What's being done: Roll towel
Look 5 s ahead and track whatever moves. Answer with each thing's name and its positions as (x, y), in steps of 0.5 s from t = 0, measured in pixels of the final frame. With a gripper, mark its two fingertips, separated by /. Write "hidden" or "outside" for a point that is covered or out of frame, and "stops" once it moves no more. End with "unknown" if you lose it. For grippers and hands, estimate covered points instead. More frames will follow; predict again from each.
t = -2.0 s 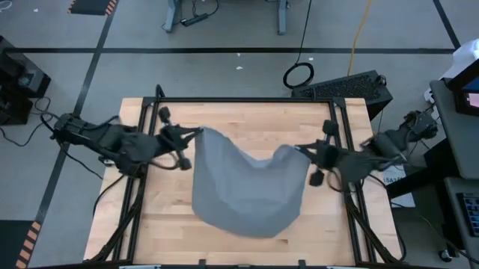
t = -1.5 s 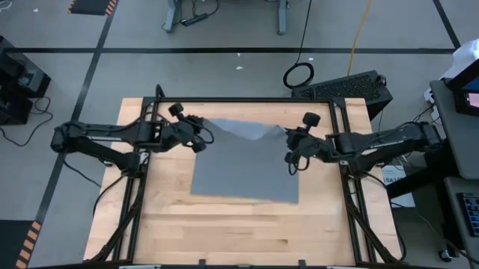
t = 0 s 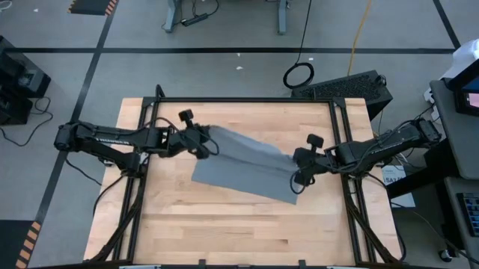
grey towel: (248, 165) (246, 159) (247, 158) (248, 154) (248, 155) (248, 159) (248, 164) (249, 168) (249, 170) stops
robot's left gripper: (210, 124)/(210, 125) (212, 113)/(213, 113) (204, 113)/(204, 113) (206, 111)/(206, 111) (205, 106)/(205, 107) (202, 117)/(202, 117) (201, 134)/(201, 134) (202, 145)/(203, 145) (202, 155)/(202, 155) (200, 157)/(200, 157) (200, 159)/(200, 159)
robot's right gripper: (293, 157)/(293, 157) (295, 151)/(295, 151) (296, 144)/(296, 144) (300, 141)/(300, 141) (303, 129)/(303, 129) (298, 145)/(298, 145) (295, 157)/(295, 157) (296, 168)/(296, 168) (296, 174)/(296, 174) (295, 178)/(295, 178) (296, 181)/(296, 181)

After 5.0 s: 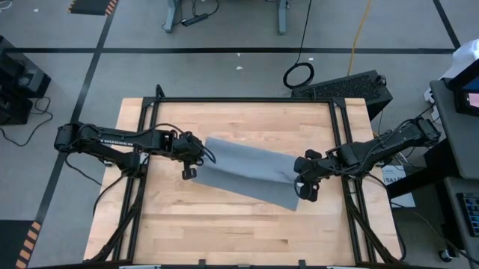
robot's left gripper: (200, 159)/(200, 159) (201, 164)/(201, 164) (198, 162)/(198, 169) (195, 163)/(196, 167) (193, 174)/(193, 175) (194, 176)/(194, 177) stops
robot's right gripper: (296, 181)/(296, 181) (298, 189)/(298, 185) (296, 196)/(297, 189) (294, 197)/(295, 191) (292, 196)/(293, 189) (291, 196)/(292, 190) (296, 184)/(297, 182) (295, 183)/(295, 183) (291, 195)/(291, 195) (294, 207)/(294, 207) (291, 210)/(291, 210)

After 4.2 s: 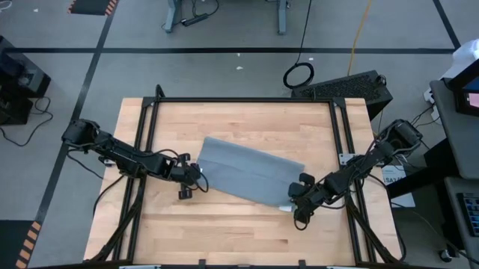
grey towel: (249, 173) (249, 174) (249, 174) (249, 176) (248, 179) (245, 180) (244, 178) (242, 177) stops
robot's left gripper: (196, 178)/(196, 179) (196, 178)/(196, 179) (198, 178)/(198, 179) (196, 180)/(196, 180) (207, 169)/(207, 169) (224, 148)/(224, 149) (214, 145)/(214, 146) (224, 144)/(224, 144) (217, 146)/(217, 147) (224, 147)/(224, 147) (216, 146)/(216, 147)
robot's right gripper: (291, 202)/(291, 202) (295, 210)/(295, 210) (283, 203)/(283, 203) (277, 213)/(277, 213) (278, 194)/(279, 194) (273, 162)/(273, 162) (280, 163)/(280, 163) (270, 158)/(270, 158) (271, 161)/(271, 161) (267, 158)/(267, 158) (269, 157)/(269, 157)

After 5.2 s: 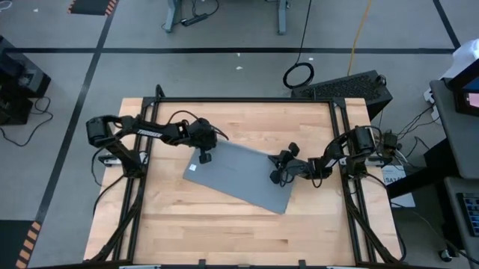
grey towel: (239, 175) (239, 175) (236, 172) (237, 172) (231, 177) (229, 174) (228, 170) (229, 168) (234, 163) stops
robot's left gripper: (215, 145)/(215, 145) (227, 149)/(227, 150) (219, 145)/(219, 145) (220, 150)/(220, 150) (209, 162)/(209, 162) (212, 149)/(212, 150) (218, 173)/(218, 174) (213, 176)/(214, 176) (214, 165)/(214, 165) (225, 180)/(225, 181) (220, 184)/(221, 185)
robot's right gripper: (268, 157)/(268, 157) (263, 160)/(263, 160) (270, 167)/(270, 167) (280, 159)/(280, 159) (272, 174)/(272, 174) (269, 177)/(269, 177) (262, 189)/(262, 189) (268, 183)/(268, 183) (270, 201)/(270, 201) (268, 191)/(268, 191) (271, 194)/(271, 194)

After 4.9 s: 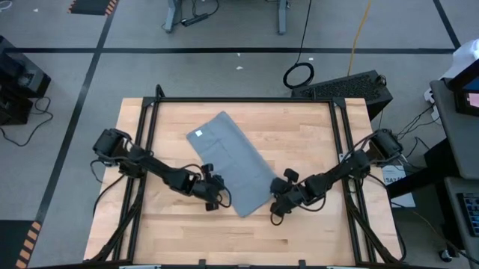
robot's left gripper: (222, 186)/(222, 187) (216, 179)/(216, 179) (216, 188)/(216, 189) (218, 209)/(217, 214) (220, 217)/(216, 226) (221, 220)/(217, 229) (224, 219)/(221, 229) (225, 215)/(223, 224) (224, 218)/(224, 218) (230, 222)/(230, 222) (235, 220)/(235, 221)
robot's right gripper: (270, 192)/(270, 192) (265, 206)/(265, 206) (255, 213)/(255, 213) (252, 217)/(252, 217) (251, 215)/(251, 215) (252, 215)/(252, 215) (252, 215)/(252, 215) (252, 215)/(252, 215) (253, 216)/(253, 216) (250, 229)/(251, 227) (238, 226)/(240, 216)

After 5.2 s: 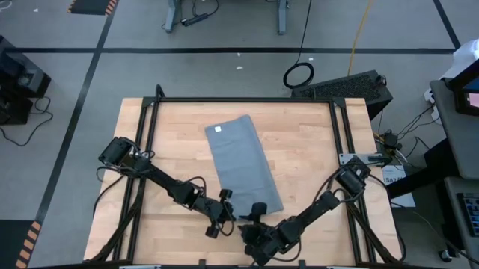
grey towel: (242, 167) (242, 168) (242, 169) (242, 169) (243, 171) (245, 175) (246, 178) (246, 178) (246, 179) (250, 182) (256, 187)
robot's left gripper: (235, 221)/(235, 221) (236, 221)/(236, 221) (231, 219)/(229, 228) (229, 211)/(228, 222) (227, 213)/(226, 220) (237, 217)/(236, 225) (242, 216)/(241, 223) (243, 223)/(243, 223) (243, 224)/(243, 224) (242, 224)/(241, 231) (213, 195)/(210, 205)
robot's right gripper: (238, 225)/(240, 216) (234, 218)/(235, 214) (235, 219)/(235, 218) (234, 219)/(234, 219) (238, 222)/(238, 222) (245, 221)/(245, 221) (245, 221)/(245, 221) (244, 224)/(245, 223) (243, 226)/(243, 223) (243, 225)/(243, 225) (259, 234)/(259, 234)

